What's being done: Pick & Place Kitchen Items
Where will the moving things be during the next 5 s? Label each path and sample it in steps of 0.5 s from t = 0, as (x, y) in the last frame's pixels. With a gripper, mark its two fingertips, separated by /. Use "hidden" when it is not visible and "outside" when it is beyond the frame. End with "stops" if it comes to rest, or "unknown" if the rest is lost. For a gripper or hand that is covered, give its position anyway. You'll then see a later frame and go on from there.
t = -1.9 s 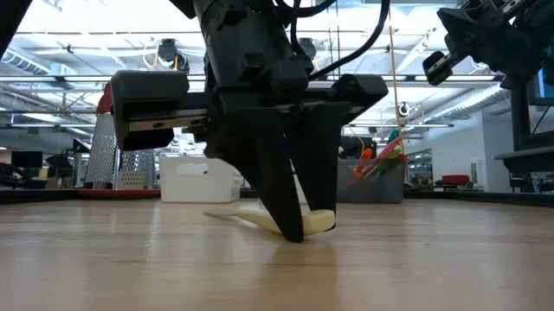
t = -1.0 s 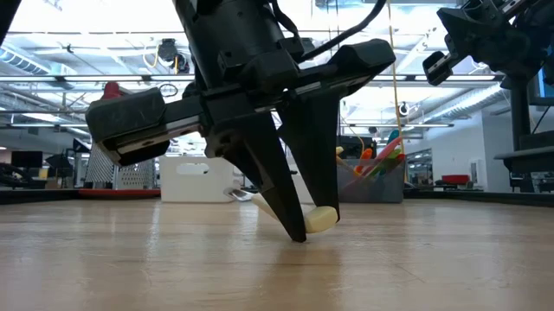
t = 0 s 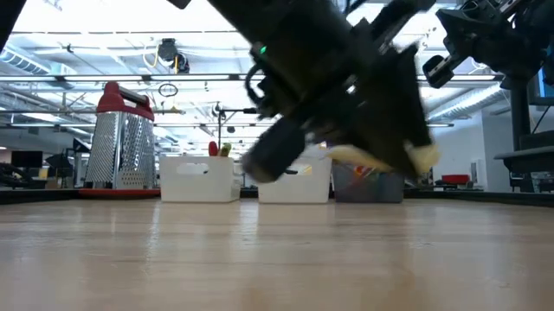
knife with pale yellow handle: (368, 155) (420, 69) (407, 53) (358, 57) (288, 75) (292, 110) (292, 135) (291, 161) (291, 171) stops
robot's left gripper: (415, 162)/(422, 152) (476, 47)/(477, 36) (449, 27)/(448, 18) (385, 58)/(388, 51) (296, 61)/(301, 56) (302, 101)/(307, 98) (309, 117)/(314, 114) (305, 133)/(313, 128) (312, 124)/(326, 111) (338, 101)/(346, 84) (329, 119)/(338, 109)
robot's right gripper: (437, 14)/(436, 14) (436, 14)/(435, 15) (436, 14)/(435, 15) (436, 15)/(436, 15) (435, 16)/(435, 16) (433, 20)/(433, 21) (433, 21)/(433, 22) (433, 22)/(432, 22) (433, 22)/(432, 23) (432, 24)/(432, 24) (419, 35)/(419, 36)

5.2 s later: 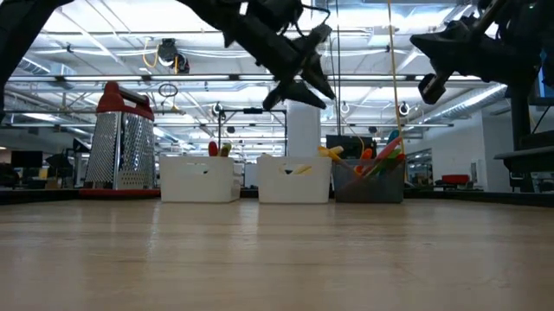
robot's left gripper: (328, 106)/(336, 97) (310, 84)/(316, 77) (290, 77)/(296, 67) (286, 65)/(291, 56) (268, 57)/(273, 47) (195, 34)/(194, 21) (168, 59)/(169, 47) (161, 57)/(161, 46) (165, 44)/(164, 33) (140, 49)/(136, 38) (140, 75)/(136, 65)
robot's right gripper: (412, 38)/(411, 38) (404, 45)/(404, 45) (390, 80)/(390, 80) (392, 53)/(392, 53) (394, 48)/(394, 49) (399, 35)/(399, 35) (389, 51)/(389, 51) (410, 57)/(410, 57) (420, 64)/(420, 64) (439, 60)/(439, 60) (426, 88)/(426, 88)

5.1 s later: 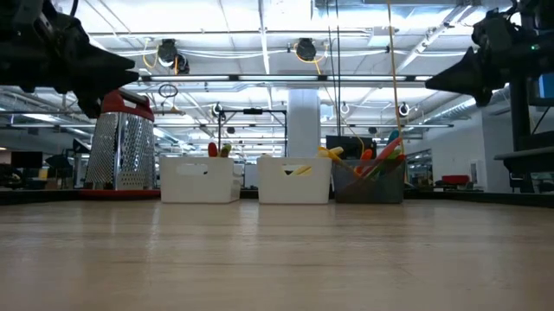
robot's left gripper: (139, 75)/(135, 64) (139, 89)/(136, 80) stops
robot's right gripper: (426, 86)/(426, 86) (420, 117)/(420, 117) (421, 127)/(421, 127) (415, 101)/(415, 101) (414, 94)/(414, 94) stops

